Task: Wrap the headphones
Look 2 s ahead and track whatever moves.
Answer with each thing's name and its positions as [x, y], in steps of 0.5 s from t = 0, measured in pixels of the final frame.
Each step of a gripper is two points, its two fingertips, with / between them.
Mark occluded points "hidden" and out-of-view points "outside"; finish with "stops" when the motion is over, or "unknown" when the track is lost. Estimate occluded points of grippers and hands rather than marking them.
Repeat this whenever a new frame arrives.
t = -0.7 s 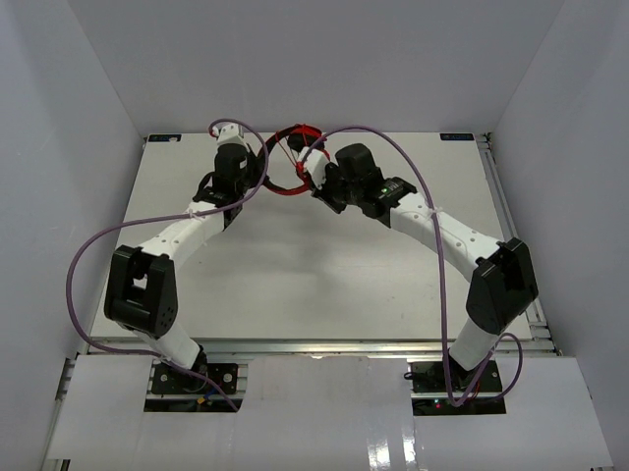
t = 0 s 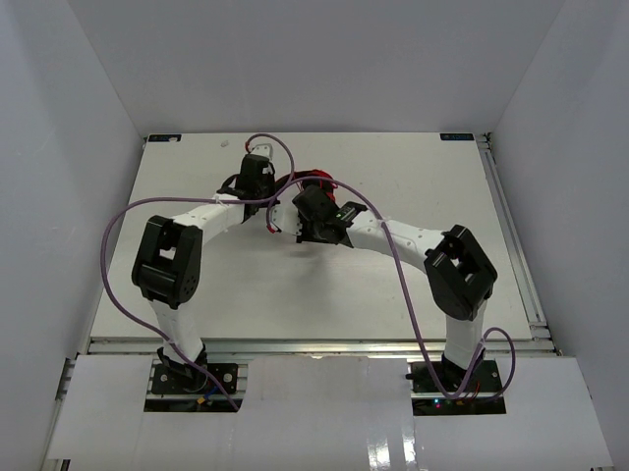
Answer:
red and black headphones with cable: [304, 196] [306, 208] stops
robot's left gripper: [271, 196]/[272, 196] [278, 209]/[279, 209] [270, 214]/[287, 214] [263, 195]/[291, 195] [255, 206]/[281, 216]
robot's right gripper: [320, 229]/[320, 229] [327, 244]/[327, 243] [329, 253]/[329, 238] [334, 246]/[341, 215] [390, 211]/[420, 197]

